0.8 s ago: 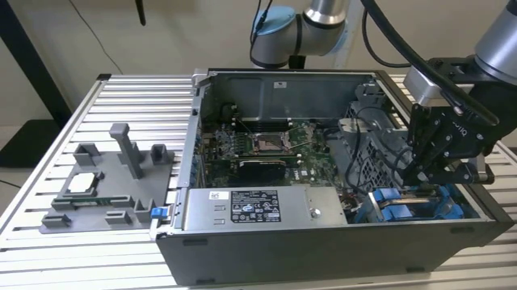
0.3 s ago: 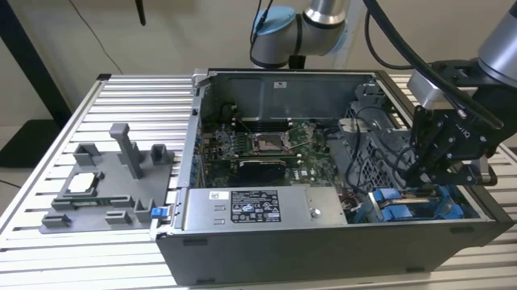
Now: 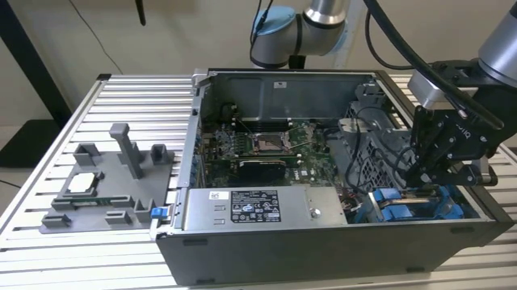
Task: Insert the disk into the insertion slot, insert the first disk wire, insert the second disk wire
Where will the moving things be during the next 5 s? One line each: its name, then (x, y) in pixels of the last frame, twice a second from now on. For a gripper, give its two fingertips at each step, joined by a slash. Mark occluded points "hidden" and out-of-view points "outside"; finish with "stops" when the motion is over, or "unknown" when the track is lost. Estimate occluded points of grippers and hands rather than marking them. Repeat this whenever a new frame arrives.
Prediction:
gripper: (414, 183)/(414, 183) (414, 183)/(414, 183) (416, 184)/(416, 184) (416, 185)/(416, 185) (418, 186)/(418, 186) (419, 187)/(419, 187) (419, 188)/(419, 188) (418, 188)/(418, 188) (417, 189)/(417, 189) (406, 163)/(436, 214) (410, 157)/(440, 208)

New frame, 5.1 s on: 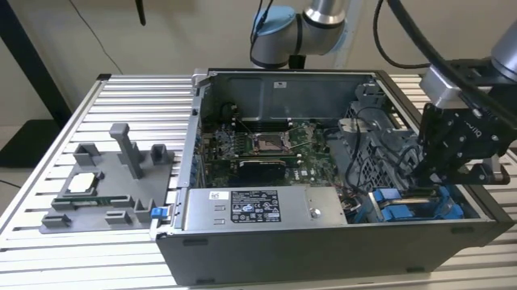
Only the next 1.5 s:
gripper: (412, 154)/(443, 205) (419, 142)/(453, 194) (422, 137)/(457, 188) (422, 137)/(457, 188)

